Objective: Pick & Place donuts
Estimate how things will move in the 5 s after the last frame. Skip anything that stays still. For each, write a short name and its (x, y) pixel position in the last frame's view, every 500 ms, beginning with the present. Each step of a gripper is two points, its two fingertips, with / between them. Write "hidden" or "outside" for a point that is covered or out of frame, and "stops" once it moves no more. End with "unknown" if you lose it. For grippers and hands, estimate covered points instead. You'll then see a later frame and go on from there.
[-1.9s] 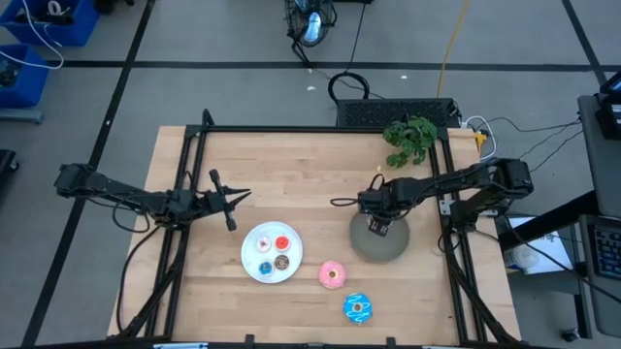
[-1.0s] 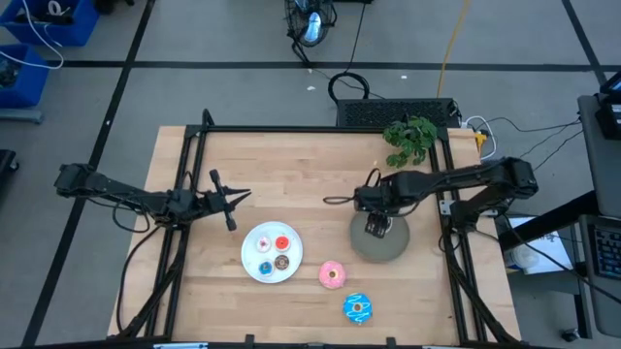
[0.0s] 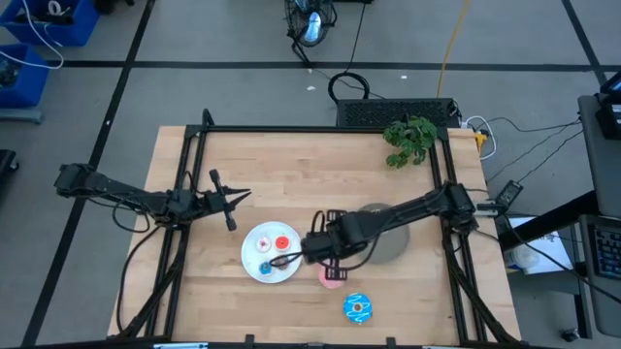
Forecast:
large pink donut: (332, 274) (332, 274) (332, 274) (332, 274) (332, 273) (332, 270) (342, 258) (365, 241) (382, 240) (397, 248) (395, 245)
robot's right gripper: (331, 247)/(331, 247) (317, 250)/(317, 250) (319, 270)/(317, 255) (329, 275)/(327, 254) (333, 277)/(330, 259) (332, 267)/(332, 266) (341, 255)/(341, 254) (376, 228)/(376, 227) (384, 236)/(384, 235) (395, 245)/(395, 245) (393, 240)/(394, 239)

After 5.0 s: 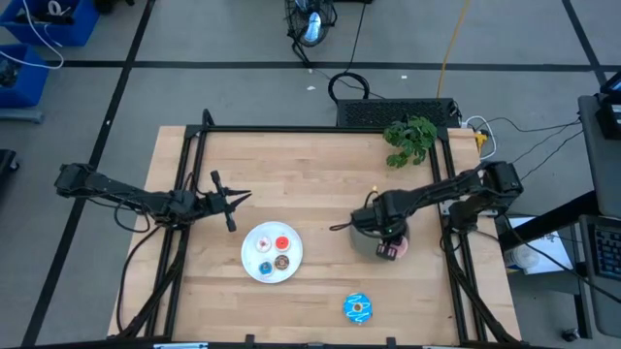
robot's right gripper: (393, 240)/(394, 239) (395, 242)/(396, 241) (395, 238)/(395, 237) (396, 240)/(399, 233) (395, 240)/(399, 228) (396, 240)/(400, 227) (398, 238)/(402, 228) (355, 260)/(355, 252) (350, 275)/(350, 275) (347, 290)/(347, 290) (353, 310)/(350, 292)

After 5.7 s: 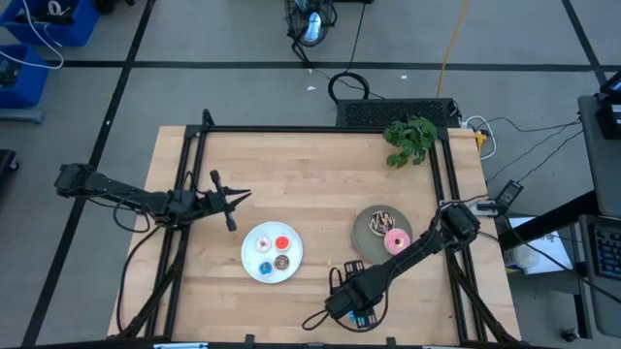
large blue donut: (357, 307) (356, 292) (355, 277) (362, 256) (370, 236) (367, 240) (371, 241) stops
robot's right gripper: (358, 307)/(355, 290) (355, 299)/(354, 291) (353, 284)/(352, 283) (369, 230)/(369, 230) (374, 233)/(374, 232) (367, 236)/(367, 235) (372, 237)/(372, 236) (373, 241)/(375, 232) (364, 237)/(366, 224) (371, 191)/(371, 191) (379, 202)/(379, 201)

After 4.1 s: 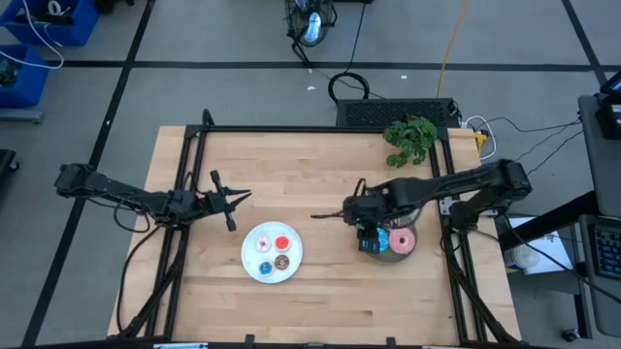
robot's left gripper: (252, 191)/(253, 193) (253, 193)/(253, 195) (251, 188)/(252, 190) (250, 186)/(251, 189) (249, 191)/(249, 192) (250, 195)/(250, 195) (238, 198)/(238, 198) (243, 202)/(243, 202) (243, 198)/(243, 198) stops
robot's right gripper: (357, 235)/(358, 223) (378, 186)/(378, 186) (379, 203)/(379, 203) (382, 214)/(382, 214) (391, 216)/(391, 216) (391, 217)/(391, 217) (396, 214)/(396, 214) (393, 213)/(393, 213) (390, 203)/(390, 203) stops

